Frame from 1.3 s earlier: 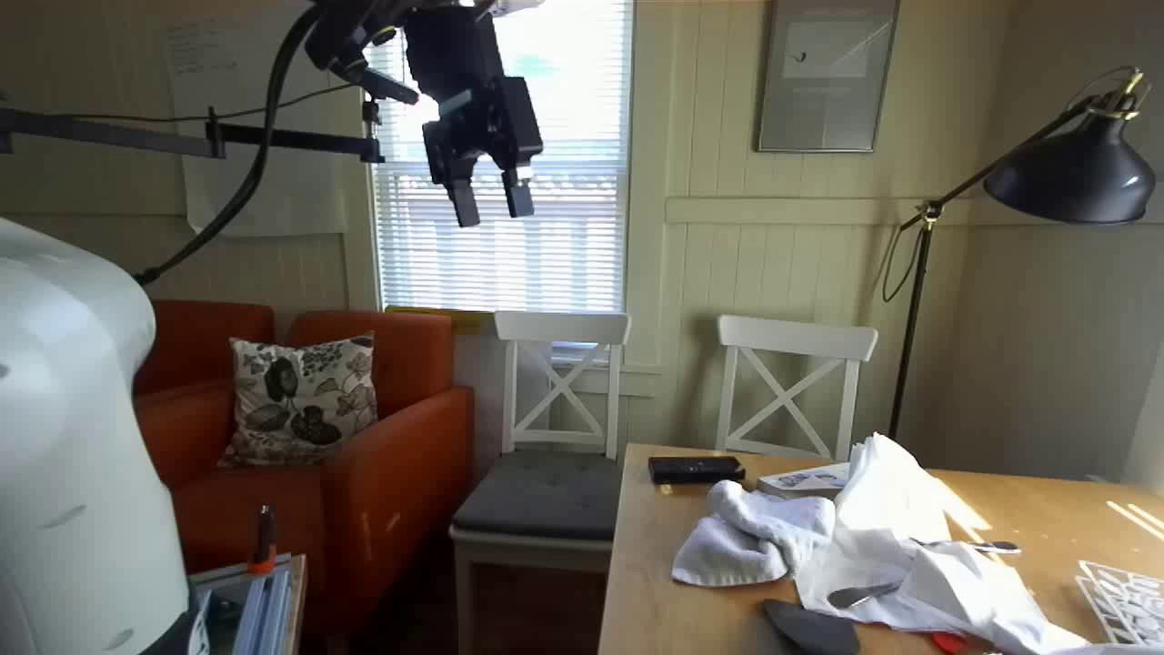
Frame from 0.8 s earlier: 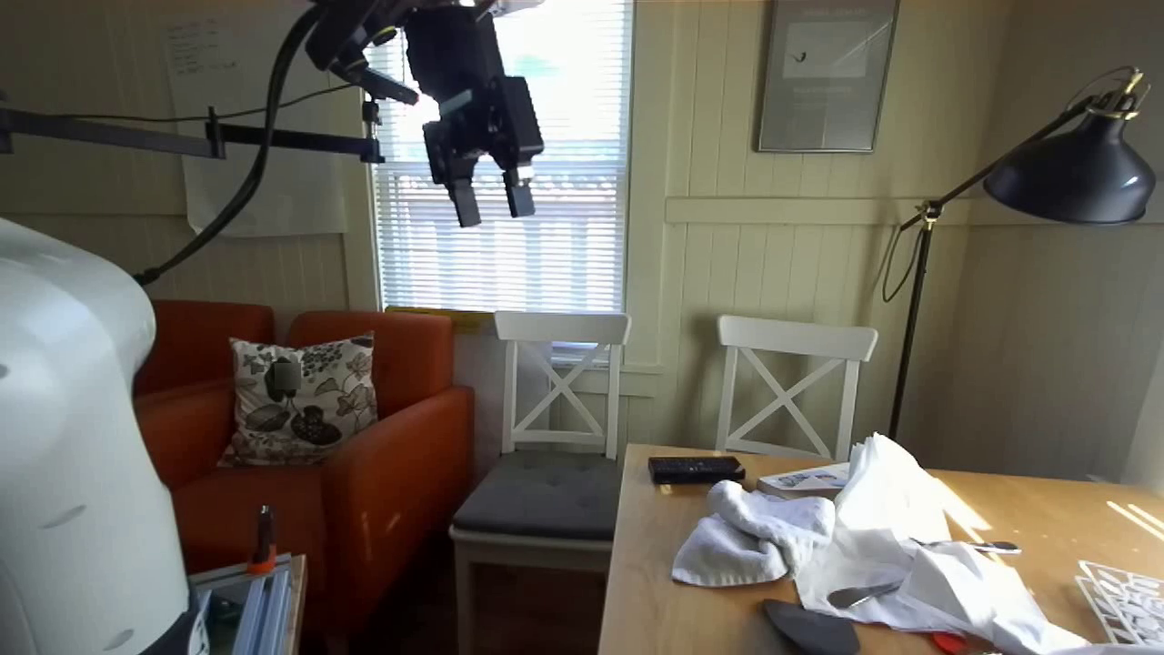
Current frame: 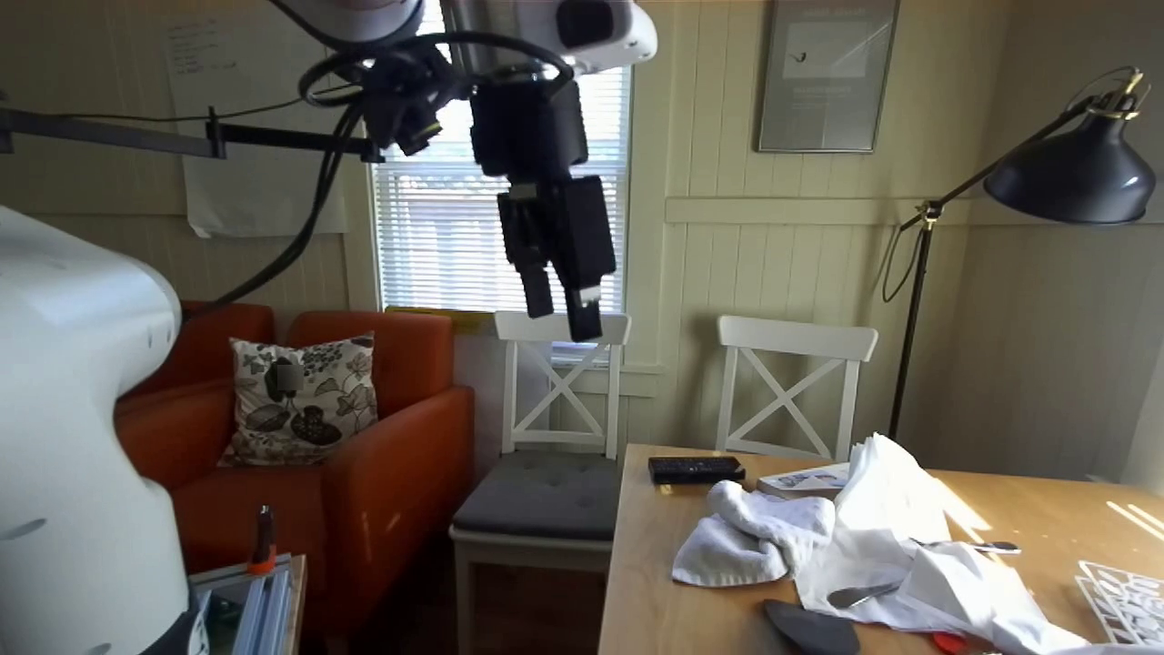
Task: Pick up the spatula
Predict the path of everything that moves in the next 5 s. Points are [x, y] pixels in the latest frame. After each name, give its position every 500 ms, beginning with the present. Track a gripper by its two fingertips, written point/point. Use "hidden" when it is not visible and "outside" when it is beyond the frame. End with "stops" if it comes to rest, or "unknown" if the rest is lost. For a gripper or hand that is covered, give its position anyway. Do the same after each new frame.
dark gray spatula: [813, 633] [813, 633] [813, 633] [813, 633] [813, 633] [813, 633] [813, 633] [813, 633] [813, 633] [800, 631] [780, 628]
gripper: [585, 336]/[543, 315] [614, 462]/[559, 397] [618, 471]/[558, 404] [688, 548]/[590, 484] [773, 638]/[651, 581] [819, 631]/[692, 584] [848, 627]/[733, 582] outside outside outside outside

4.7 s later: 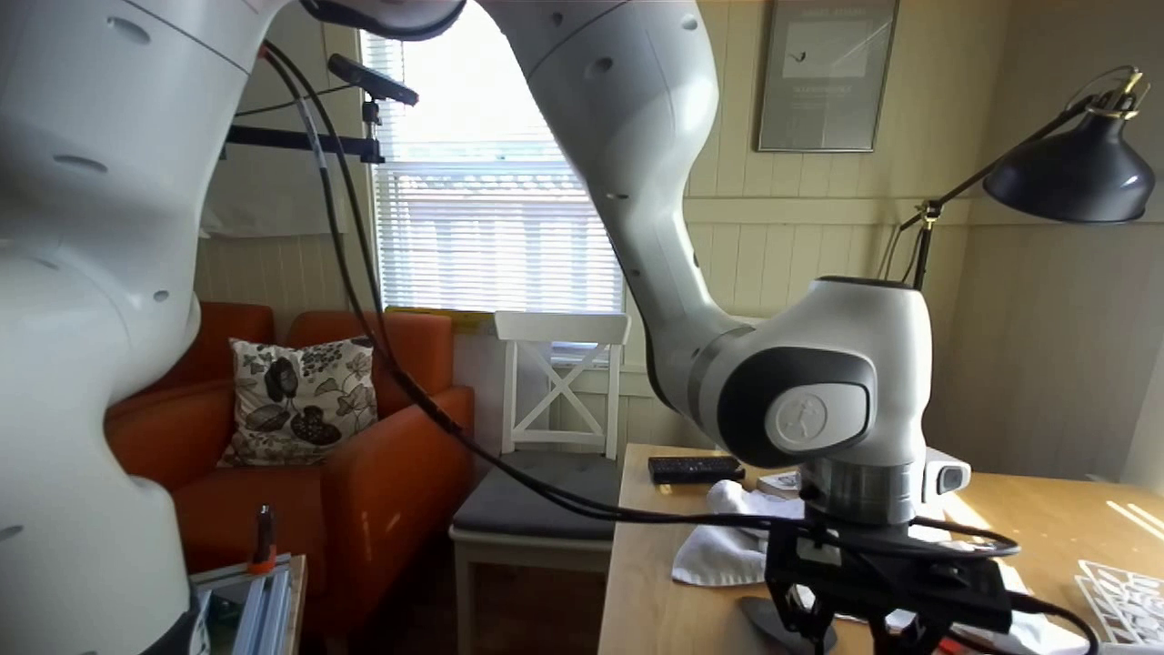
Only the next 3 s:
gripper: outside outside outside outside outside outside [843, 653]/[813, 651]

